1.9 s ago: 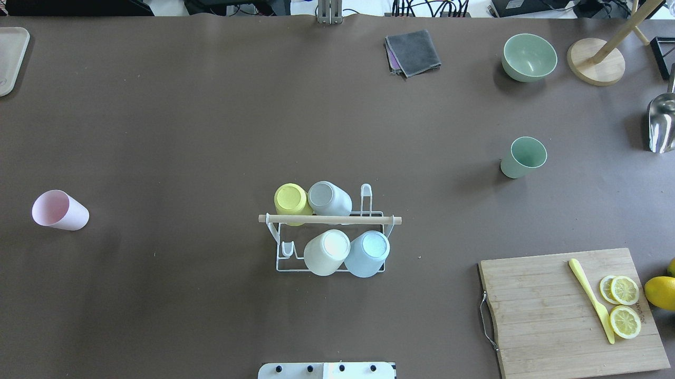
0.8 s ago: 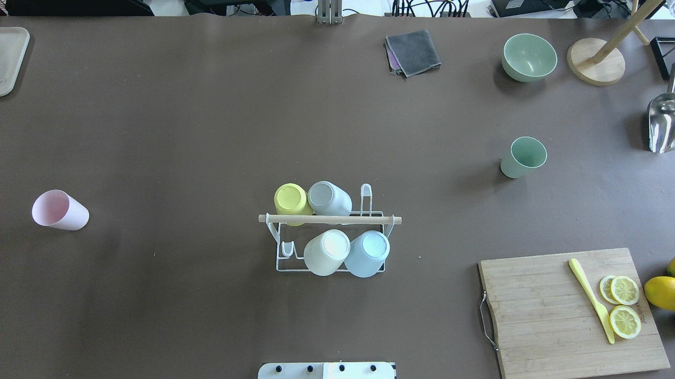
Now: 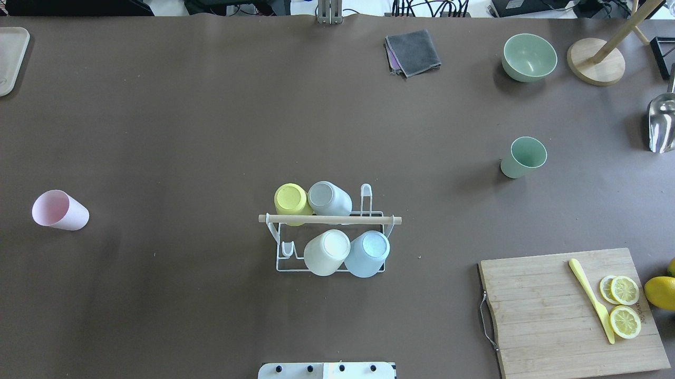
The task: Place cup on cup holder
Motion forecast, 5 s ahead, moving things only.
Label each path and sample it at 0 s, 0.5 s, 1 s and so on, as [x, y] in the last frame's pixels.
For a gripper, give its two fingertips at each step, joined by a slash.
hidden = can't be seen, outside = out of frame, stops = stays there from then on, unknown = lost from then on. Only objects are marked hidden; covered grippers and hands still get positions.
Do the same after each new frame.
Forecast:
robot's left gripper: outside outside outside outside outside outside outside outside outside outside outside/[16, 117]
robot's right gripper: outside outside [643, 163]/outside [603, 166]/[640, 136] [560, 172]/[590, 139] [547, 170]/[576, 136] [544, 169]/[573, 134] [527, 172]/[553, 135] [508, 165]/[527, 128] [507, 163]/[516, 126] [511, 163]/[515, 126]

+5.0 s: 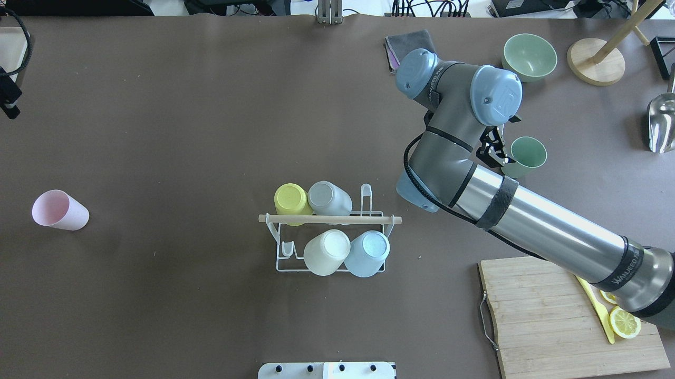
green cup: [523, 157] [523, 157] [523, 157] [523, 157] [523, 157] [524, 157] [532, 158] [537, 160] [538, 160] [540, 151] [543, 137]
robot's left gripper: outside/[18, 118] outside/[39, 132] [44, 153]/[83, 164] [59, 159]/[94, 171] [65, 179]/[98, 192] [65, 191]/[98, 206] [64, 200]/[96, 215] [57, 200]/[88, 217] [54, 207]/[84, 224] stops
robot's right gripper: [511, 163]/[515, 126] [511, 169]/[512, 132] [509, 171]/[507, 137] [511, 175]/[507, 142] [516, 179]/[511, 145] [522, 181]/[517, 148] [532, 184]/[527, 150] [540, 185]/[535, 151] [541, 180]/[538, 155] [542, 172]/[539, 147] [542, 158]/[542, 132]

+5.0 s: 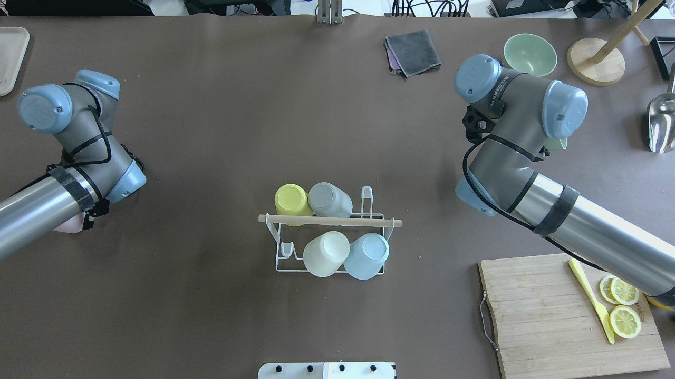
green cup: [543, 136] [547, 132] [548, 134] hidden hidden [521, 130] [497, 126] [469, 120] [441, 122] [412, 131] [388, 149]
pink cup: [60, 213] [60, 213] [59, 212] [57, 211] [42, 197] [12, 166] hidden hidden [17, 120] [38, 106] [69, 91]
robot's left gripper: [54, 211]/[84, 228] [54, 214]/[85, 231] [54, 215]/[83, 231] [57, 219]/[78, 231] [47, 205]/[68, 218] [11, 170]/[35, 183] outside/[6, 165] outside/[13, 158] [10, 119]/[36, 137] [39, 98]/[63, 117] [90, 72]/[116, 85]
robot's right gripper: [543, 157]/[543, 131] [552, 152]/[553, 126] [549, 159]/[547, 134] [548, 156]/[542, 130] [542, 160]/[536, 134] [520, 158]/[514, 131] [486, 153]/[486, 125] [455, 145]/[461, 115] [422, 134]/[433, 107] [387, 137]/[402, 113] [355, 165]/[371, 142]

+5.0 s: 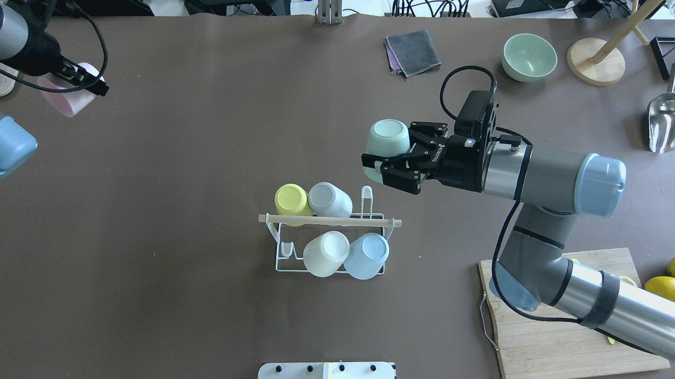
green cup: [386, 151] [371, 175] [362, 172] [360, 173] [363, 178] [364, 180] [364, 181] [364, 195] [367, 201] stops
pink cup: [72, 89] [131, 74] [177, 85] [224, 118] [252, 170] [274, 206] [295, 237] [298, 243] [297, 242] [292, 235] [291, 232]
robot's left gripper: [94, 70]/[120, 84] [143, 57]/[165, 70] [187, 65]/[207, 81] [231, 88]/[251, 107] [263, 142]/[280, 170] [288, 187]/[306, 219] [305, 210]/[324, 243] [308, 217]/[327, 249] [306, 217]/[325, 248] [300, 209]/[320, 239] [298, 206]/[319, 236]
robot's right gripper: [352, 168]/[369, 145] [343, 184]/[361, 161] [337, 177]/[356, 155] [335, 178]/[354, 156] [338, 184]/[356, 162] [338, 187]/[356, 166] [338, 187]/[356, 166] [336, 194]/[360, 166] [336, 197]/[361, 167] [334, 195]/[359, 165] [346, 169]/[373, 139]

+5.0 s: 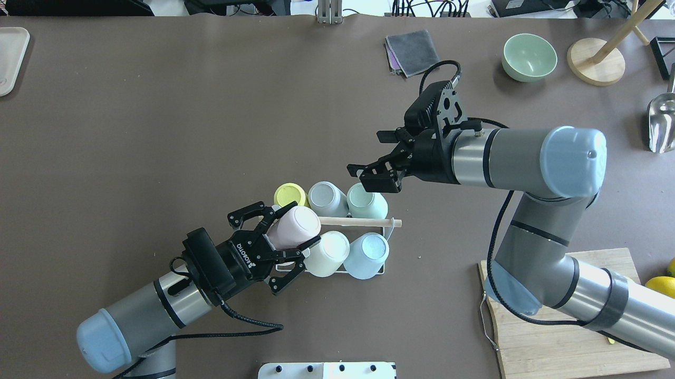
pink cup: [291, 232] [291, 234] [290, 234] [289, 237] [288, 250] [287, 257] stops
robot's left gripper: [299, 206]/[319, 236] [299, 209]/[319, 238] [298, 211]/[317, 240] [295, 213]/[315, 242] [288, 208]/[315, 249] [292, 186]/[322, 228] [290, 141]/[322, 182] [252, 91]/[285, 127] [209, 93]/[239, 124] [154, 99]/[185, 126] [98, 107]/[134, 128]
robot's right gripper: [349, 167]/[377, 137] [423, 159]/[448, 134] [562, 125]/[594, 113] [673, 145]/outside outside outside outside stops

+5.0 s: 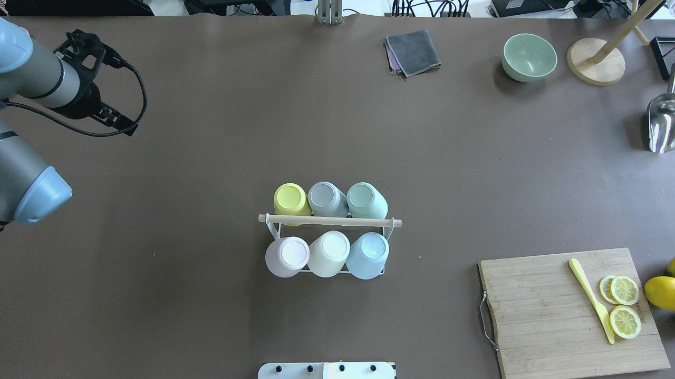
robot's left gripper: [95, 108]/[132, 129] [39, 110]/[81, 124] outside outside outside outside outside outside outside outside outside

